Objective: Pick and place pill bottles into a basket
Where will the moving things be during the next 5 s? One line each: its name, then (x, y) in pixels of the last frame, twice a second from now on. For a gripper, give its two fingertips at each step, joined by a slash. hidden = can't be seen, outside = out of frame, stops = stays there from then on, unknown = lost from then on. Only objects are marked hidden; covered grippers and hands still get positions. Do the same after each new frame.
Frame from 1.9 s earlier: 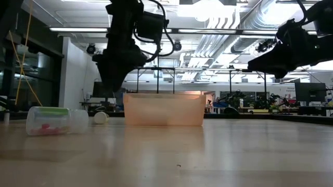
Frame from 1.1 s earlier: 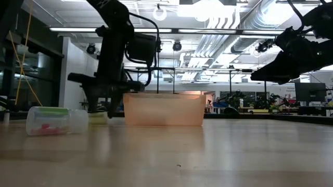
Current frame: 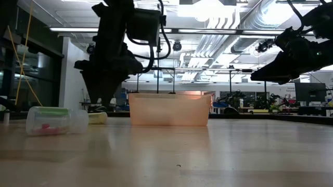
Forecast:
small yellowish pill bottle: (97, 118) (97, 118) (98, 118) (107, 106) (151, 73) (190, 63) (201, 80) (198, 95) hidden hidden hidden
orange plastic basket: (170, 110) (170, 110) (170, 110) (170, 110) (183, 110) (186, 110) stops
robot's left gripper: (95, 103)/(106, 106) (82, 115)/(94, 120) (90, 121)/(97, 125) (99, 112)/(103, 114) (152, 76)/(156, 76) (195, 57)/(199, 55) (202, 85)/(207, 85) (199, 96)/(204, 96) (174, 80)/(184, 71) (102, 74)/(113, 66) (74, 98)/(84, 104)

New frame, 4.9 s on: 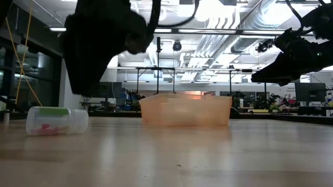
clear pill bottle with green label: (57, 121) (53, 121) (60, 120) (139, 80) (181, 78) (176, 99) (176, 101) hidden hidden hidden hidden
robot's left gripper: (78, 93)/(88, 97) (58, 118)/(66, 128) (55, 128)/(54, 136) (139, 78)/(143, 79) (189, 78)/(193, 77) (183, 103)/(187, 102) (185, 103)/(189, 101) (195, 67)/(194, 62) (128, 54)/(127, 52) (88, 41)/(86, 40) (73, 39)/(71, 38)
robot's right gripper: (252, 78)/(251, 80) (252, 78)/(251, 80) (252, 78)/(251, 80) (252, 78)/(251, 80) (252, 78)/(251, 80) (251, 78)/(251, 80) (251, 78)/(251, 80) (250, 77)/(251, 80) (251, 72)/(250, 75) (249, 58)/(247, 61) (254, 40)/(250, 45)

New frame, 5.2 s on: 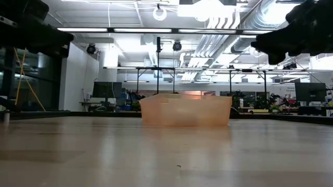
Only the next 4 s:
robot's left gripper: (73, 38)/(69, 36) (66, 32)/(63, 30) (70, 34)/(59, 28) stops

